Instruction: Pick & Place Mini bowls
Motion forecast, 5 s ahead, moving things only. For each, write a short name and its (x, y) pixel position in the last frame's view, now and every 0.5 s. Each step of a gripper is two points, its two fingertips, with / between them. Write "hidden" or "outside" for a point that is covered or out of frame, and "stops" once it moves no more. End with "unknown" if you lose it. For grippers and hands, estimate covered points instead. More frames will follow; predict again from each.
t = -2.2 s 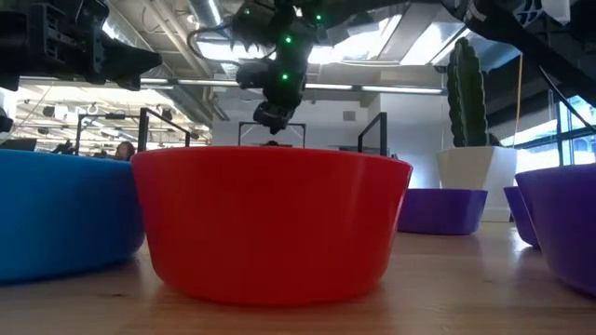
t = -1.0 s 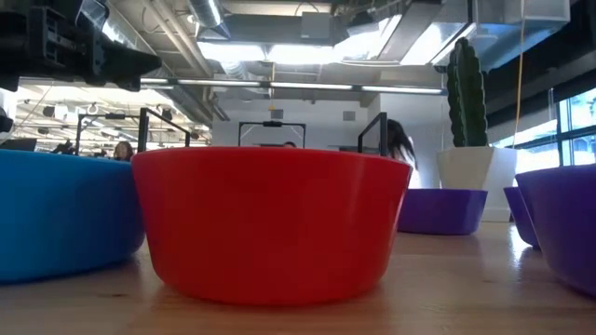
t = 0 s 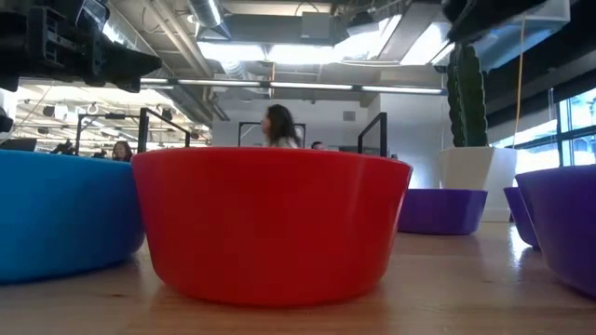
purple mini bowl: (441, 211) (441, 211) (441, 211) (441, 211) (432, 203) (415, 130) (425, 48) (432, 72) (384, 99) (337, 126) hidden
robot's right gripper: (434, 33)/(431, 35) (417, 86)/(406, 99) (417, 170)/(408, 173) (426, 211)/(417, 206) (420, 232)/(416, 228) (373, 163)/(373, 163) (421, 9)/(421, 9) (428, 53)/(427, 54) (310, 27)/(310, 27) (303, 118)/(303, 118) (312, 155)/(312, 155)

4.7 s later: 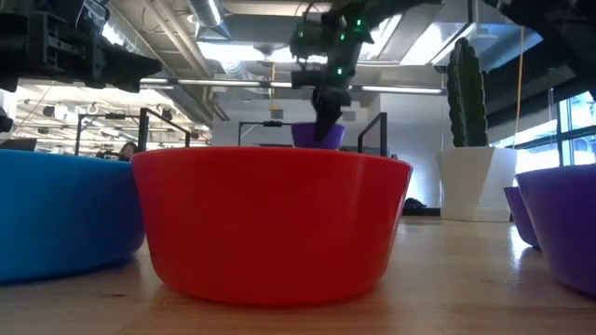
robot's left gripper: (159, 67)/(159, 67) (159, 69)/(159, 68) (159, 69)/(159, 68) (159, 69)/(159, 68) (159, 69)/(159, 68) (159, 69)/(159, 68) (159, 70)/(158, 70) (159, 70)/(158, 70) (159, 70)/(158, 70) (159, 70)/(158, 70) outside
robot's right gripper: (310, 141)/(310, 141) (315, 161)/(315, 161) (316, 175)/(316, 175) (313, 174)/(313, 173) (320, 167)/(320, 166) (313, 145)/(315, 143) outside outside outside outside (469, 12)/(469, 13)

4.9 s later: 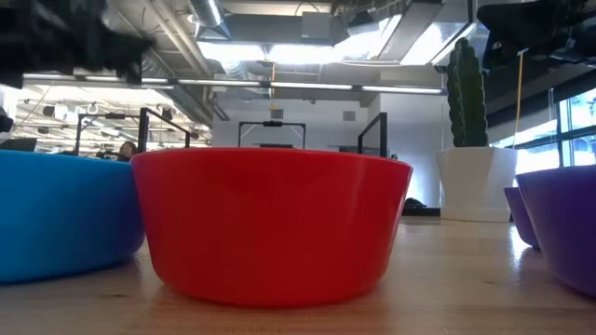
blue mini bowl: hidden hidden hidden hidden hidden hidden hidden hidden hidden (5, 48) (70, 32)
robot's left gripper: (155, 45)/(155, 45) outside outside (64, 70)/(36, 49) outside outside outside outside (26, 55)/(26, 55) outside (113, 18)/(113, 18)

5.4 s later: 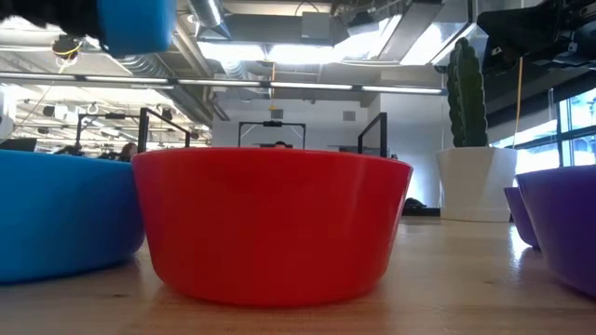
blue mini bowl: (136, 15) (136, 19) (132, 30) (141, 21) (160, 5) hidden (221, 75) (221, 116) (220, 141) (221, 145) (220, 150)
robot's left gripper: (156, 25)/(156, 25) (147, 38)/(147, 38) (140, 49)/(140, 49) (141, 51)/(141, 51) (154, 8)/(154, 8) outside (206, 53)/(206, 53) (212, 118)/(212, 117) (209, 139)/(210, 139) stops

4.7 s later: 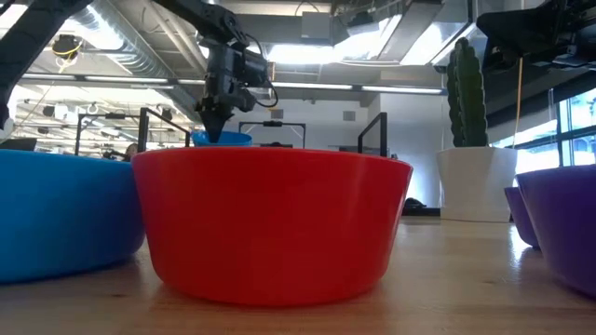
robot's left gripper: (211, 142)/(211, 142) (211, 146)/(211, 146) (201, 162)/(202, 162) (206, 148)/(208, 148) (209, 30)/(209, 28) (189, 2)/(189, 2) outside (132, 25)/(132, 25) (131, 48)/(131, 48) stops
robot's right gripper: (470, 21)/(467, 22) (470, 21)/(467, 22) (470, 21)/(467, 23) (470, 21)/(467, 23) (470, 21)/(467, 23) (470, 21)/(467, 22) (469, 26)/(467, 27) (469, 26)/(466, 28) (468, 27)/(466, 28) (468, 28)/(466, 29) (463, 35)/(461, 36)

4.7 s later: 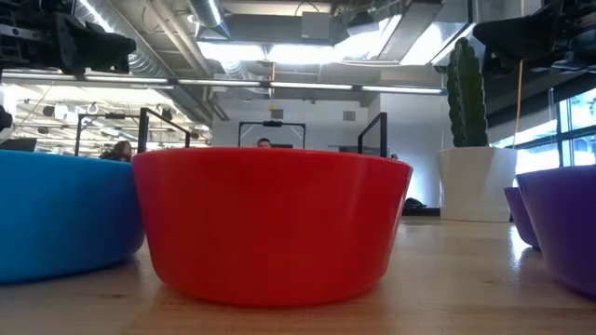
robot's right gripper: (466, 31)/(463, 32) (463, 38)/(461, 39) (393, 26)/(393, 26) (271, 107)/(271, 107) (247, 137)/(244, 137) (229, 142)/(219, 142) (233, 187)/(223, 184) (236, 215)/(227, 209) (234, 204)/(234, 204) (263, 9)/(263, 10) outside

